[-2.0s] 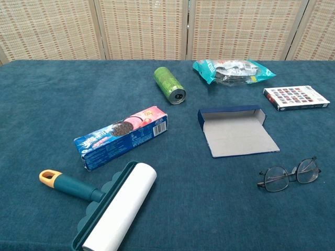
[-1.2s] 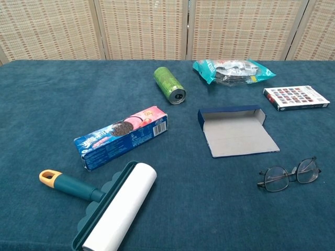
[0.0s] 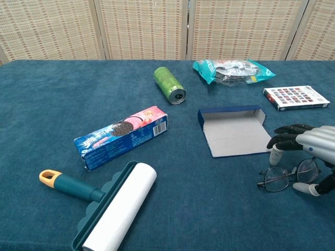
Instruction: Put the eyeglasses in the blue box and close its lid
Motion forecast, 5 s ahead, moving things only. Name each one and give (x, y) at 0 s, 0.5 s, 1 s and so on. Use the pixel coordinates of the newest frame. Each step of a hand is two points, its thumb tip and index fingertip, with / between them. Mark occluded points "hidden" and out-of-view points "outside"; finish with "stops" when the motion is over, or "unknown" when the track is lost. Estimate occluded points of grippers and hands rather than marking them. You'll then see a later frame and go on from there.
dark-framed eyeglasses: (291, 175) (289, 172) (287, 168) (282, 155) (262, 121) (244, 125) (246, 142) (246, 142) (241, 134) (235, 125) (234, 123)
right robot hand: (294, 186)/(273, 163) (287, 181)/(276, 169) (285, 173)/(281, 171) (286, 152)/(282, 151) (264, 118)/(261, 117) (248, 121)/(242, 111) (251, 128)/(228, 87) (250, 143)/(222, 97) (239, 135)/(215, 92) (230, 125)/(210, 85) (234, 127)/(212, 86)

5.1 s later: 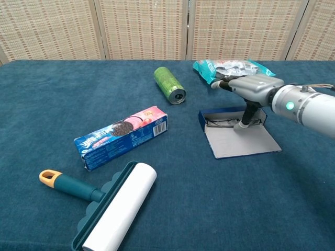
dark-framed eyeglasses: (234, 123) (233, 121) (230, 121) (230, 121) (230, 121) (230, 121) (229, 120) (226, 118) (218, 113) (213, 110) (213, 110)
dark blue glasses box with lid: (238, 131) (238, 131) (238, 131) (238, 131) (238, 131) (238, 131) (237, 131) (234, 128) (226, 122) (219, 114) (218, 113)
right robot hand: (234, 127)/(212, 86) (248, 121)/(224, 81) (242, 121)/(220, 81) (252, 130)/(227, 86) (271, 147)/(242, 96) (272, 154)/(243, 106) (269, 153)/(241, 105) (266, 149)/(238, 101) (257, 141)/(231, 94) (244, 127)/(223, 92) (233, 124)/(217, 100)

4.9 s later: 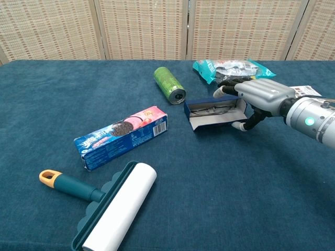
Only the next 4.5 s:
dark-framed eyeglasses: (213, 110) (213, 110) (220, 117) (247, 136) (247, 132) (242, 127) hidden hidden hidden hidden
dark blue glasses box with lid: (218, 113) (218, 113) (226, 118) (256, 138) (254, 132) (247, 125) (242, 122) stops
right robot hand: (233, 124)/(214, 96) (231, 123)/(229, 118) (241, 126)/(240, 122) (278, 143)/(277, 139) (272, 132)/(271, 128) (259, 119)/(253, 106) (247, 111)/(229, 79) (244, 107)/(228, 75) (265, 126)/(239, 83) (250, 126)/(237, 104)

